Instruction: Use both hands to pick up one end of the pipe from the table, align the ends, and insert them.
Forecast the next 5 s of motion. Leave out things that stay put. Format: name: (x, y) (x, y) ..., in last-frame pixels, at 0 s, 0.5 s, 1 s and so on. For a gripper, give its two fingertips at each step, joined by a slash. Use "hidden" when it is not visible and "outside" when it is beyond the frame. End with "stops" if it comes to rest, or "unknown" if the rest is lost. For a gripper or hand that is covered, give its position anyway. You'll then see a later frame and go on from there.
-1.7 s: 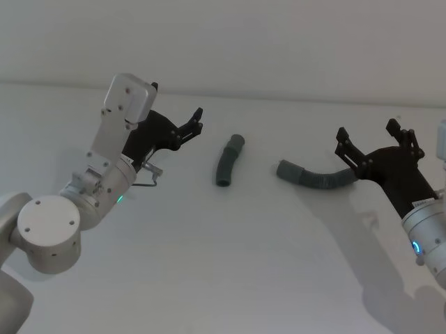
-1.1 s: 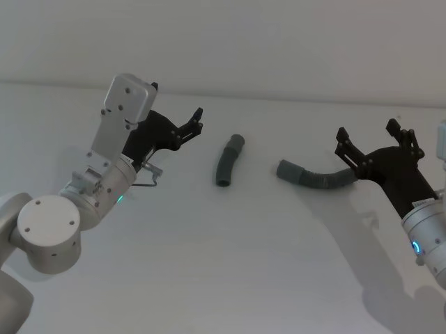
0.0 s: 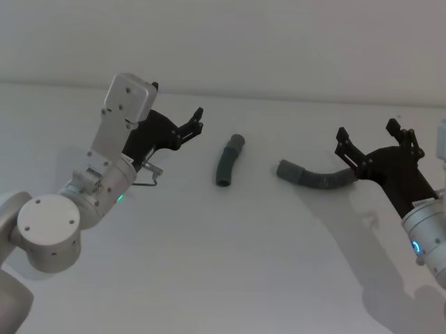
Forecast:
robot's left gripper: (158, 85)/(200, 111) (172, 82)/(211, 112) (197, 86)/(230, 117) (202, 90)/(238, 113) (203, 107)/(242, 127) (209, 118)/(246, 141) (202, 123)/(239, 146) (212, 135)/(248, 156) (216, 143)/(253, 162) stops
robot's right gripper: (341, 130)/(389, 120) (331, 129)/(379, 110) (317, 135)/(359, 102) (306, 148)/(334, 103) (301, 163)/(314, 114) (320, 178)/(325, 130) (338, 188)/(342, 144) (337, 188)/(342, 145) (330, 188)/(336, 146) (327, 189)/(333, 148) (317, 195)/(323, 155)

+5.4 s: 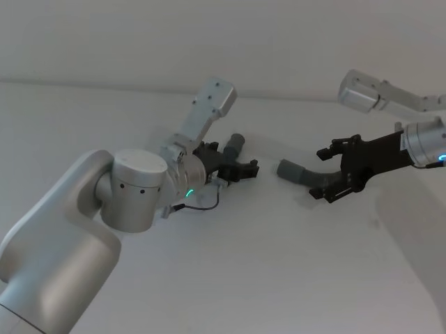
gray corrugated hose with white connector: (229, 158) (229, 158) (229, 158) (229, 158) (229, 158) (230, 157) (232, 154) (233, 149) (235, 144) (242, 128) (247, 126)
gray corrugated hose with wide cuff: (318, 176) (318, 176) (318, 176) (318, 176) (319, 175) (319, 175) (320, 173) (320, 169) (321, 164) (334, 144) (352, 127)
robot's left gripper: (217, 146)/(254, 165) (217, 146)/(254, 165) (217, 146)/(254, 165) (217, 146)/(254, 165) (217, 146)/(254, 165) (221, 148)/(251, 163) (229, 152)/(242, 159) (229, 152)/(242, 159) (232, 138)/(244, 146) (239, 120)/(249, 131) (248, 114)/(255, 129)
robot's right gripper: (311, 194)/(317, 155) (314, 195)/(321, 158) (314, 196)/(321, 160) (313, 190)/(318, 167) (316, 181)/(318, 174) (317, 180)/(318, 175) (317, 180)/(318, 175) (317, 180)/(318, 175) (319, 169)/(320, 164) (331, 148)/(333, 142) (352, 130)/(353, 123)

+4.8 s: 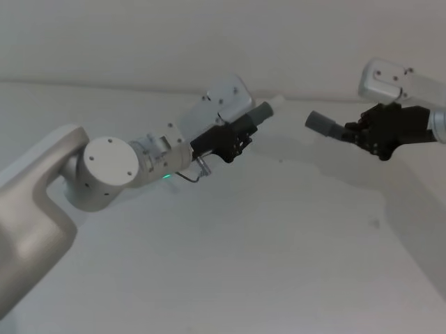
gray corrugated hose with white connector: (245, 125) (249, 126) (252, 143) (246, 159) (251, 160) (256, 161) (259, 161) (263, 161) stops
gray corrugated hose with wide cuff: (345, 132) (364, 118) (380, 125) (383, 149) (372, 165) (362, 180) (361, 178) (361, 176) (361, 173) (359, 180) (357, 183)
robot's left gripper: (245, 115)/(253, 128) (252, 118)/(256, 134) (255, 132)/(253, 149) (250, 152)/(243, 166) (247, 159)/(239, 173) (259, 152)/(252, 167) (267, 151)/(260, 166) stops
robot's right gripper: (343, 137)/(344, 130) (366, 122)/(367, 115) (384, 126)/(383, 119) (388, 150)/(386, 144) (378, 179)/(375, 172) (369, 183)/(366, 175) (368, 168)/(366, 161) (372, 172)/(370, 165) (368, 175)/(366, 167) (366, 180)/(363, 172) (364, 186)/(362, 178)

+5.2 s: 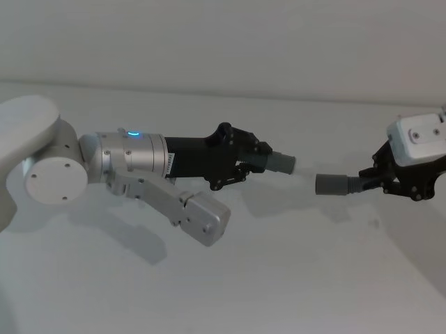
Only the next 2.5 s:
gray corrugated hose with wide cuff: (356, 184) (355, 177) (355, 173) (353, 171) (350, 169) (348, 169)
robot's right gripper: (364, 185)/(361, 177) (362, 179)/(360, 171) (361, 174)/(359, 166) (359, 173)/(357, 165) (357, 172)/(355, 164) (354, 170)/(352, 162)

